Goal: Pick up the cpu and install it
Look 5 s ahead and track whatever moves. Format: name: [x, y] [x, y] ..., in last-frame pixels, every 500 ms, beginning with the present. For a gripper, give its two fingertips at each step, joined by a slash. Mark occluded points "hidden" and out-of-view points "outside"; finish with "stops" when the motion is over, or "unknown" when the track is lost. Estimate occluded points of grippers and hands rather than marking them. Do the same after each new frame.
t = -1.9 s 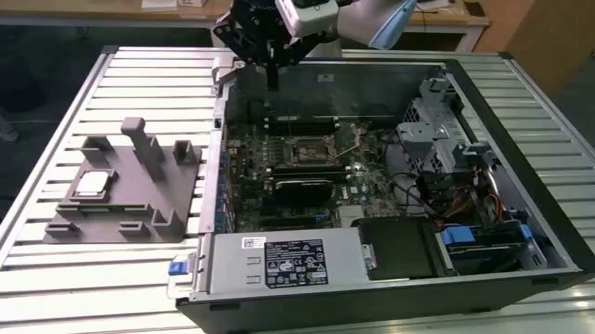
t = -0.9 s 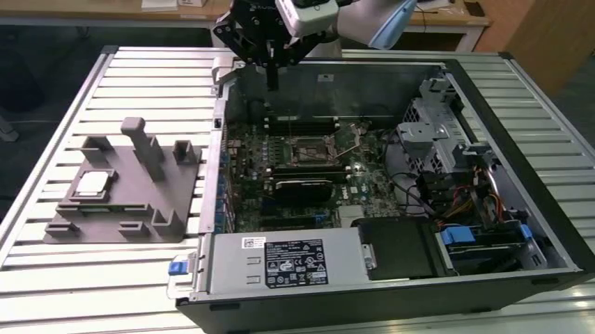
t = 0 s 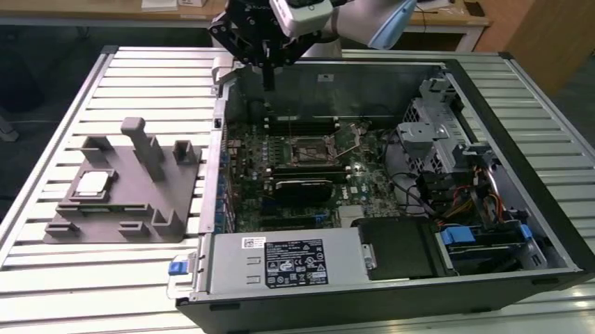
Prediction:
gripper: [272, 96]/[271, 96] [267, 96]/[267, 96] [263, 96]/[263, 96] [259, 96]/[259, 96] [254, 96]/[254, 96] [249, 96]/[248, 96] [243, 96]/[242, 96] [237, 96]/[237, 96] [231, 96]/[231, 96] [225, 96]/[225, 96] [219, 96]/[219, 96]

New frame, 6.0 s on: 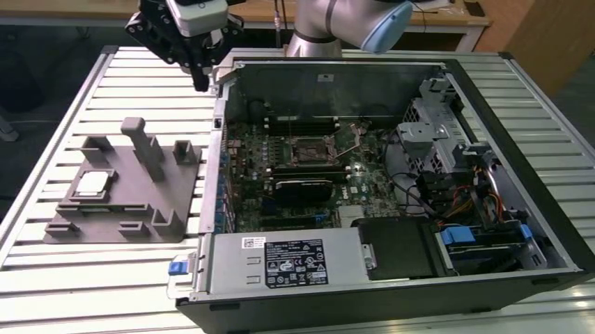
gripper: [207, 96]/[207, 96] [202, 96]/[201, 96] [196, 96]/[196, 96] [191, 96]/[190, 96] [185, 96]/[185, 96] [179, 96]/[178, 96] [172, 96]/[172, 96] [165, 96]/[164, 96] [157, 96]/[157, 96] [150, 96]/[150, 96] [143, 96]/[142, 96]

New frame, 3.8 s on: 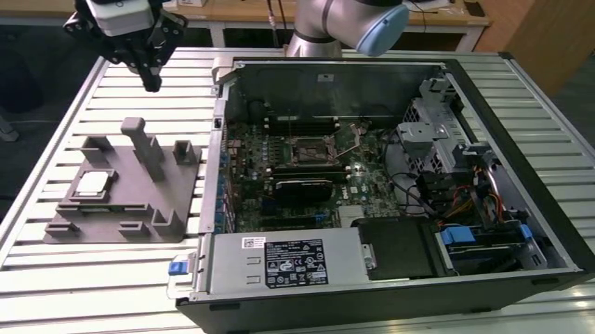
gripper: [161, 96]/[160, 96] [153, 96]/[152, 96] [146, 97]/[145, 96] [138, 97]/[138, 97] [132, 97]/[132, 97] [127, 97]/[126, 97] [122, 97]/[121, 97] [117, 97]/[117, 97] [114, 98]/[113, 98] [110, 101]/[109, 101] [106, 104]/[105, 104]

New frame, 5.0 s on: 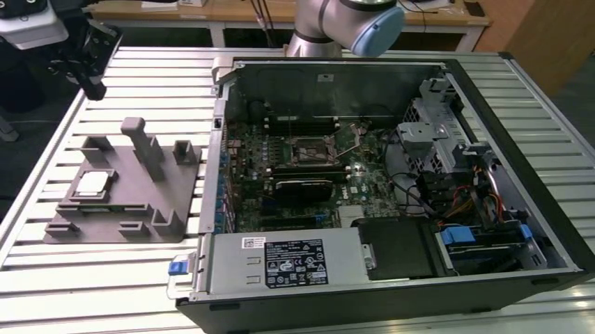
gripper: [106, 104]/[105, 104] [102, 107]/[102, 107] [98, 110]/[98, 110] [95, 113]/[95, 113] [93, 117]/[93, 117] [91, 121]/[90, 121] [89, 125]/[88, 125] [88, 130]/[87, 130] [89, 133]/[88, 133] [90, 137]/[90, 137] [92, 139]/[91, 139]

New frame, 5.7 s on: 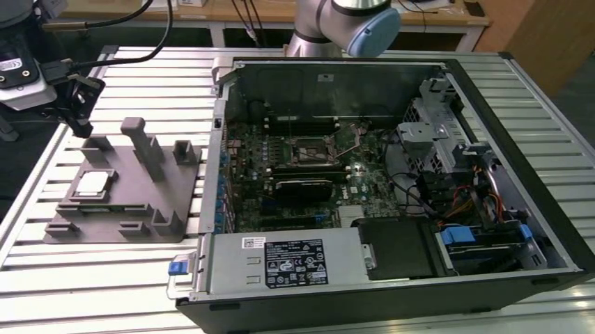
gripper: [92, 140]/[92, 140] [92, 140]/[92, 140] [93, 140]/[92, 140] [94, 143]/[93, 143] [94, 146]/[94, 146] [94, 151]/[94, 151] [94, 157]/[94, 157] [93, 162]/[93, 162] [92, 168]/[92, 168] [92, 172]/[91, 172] [91, 175]/[90, 175]

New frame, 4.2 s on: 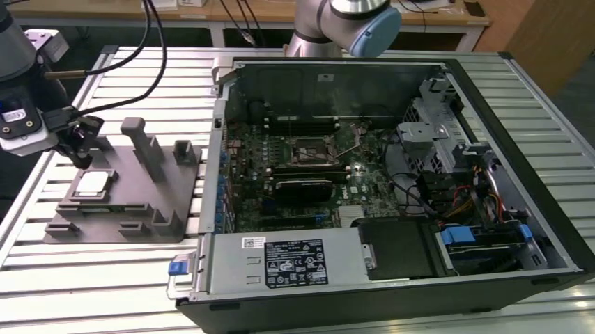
gripper: [92, 169]/[91, 169] [91, 173]/[91, 173] [90, 177]/[90, 177] [89, 180]/[89, 180] [90, 183]/[89, 183] [92, 184]/[92, 184] [94, 186]/[94, 186] [96, 187]/[96, 187] [97, 187]/[96, 187] [98, 188]/[95, 187] [104, 188]/[89, 187]

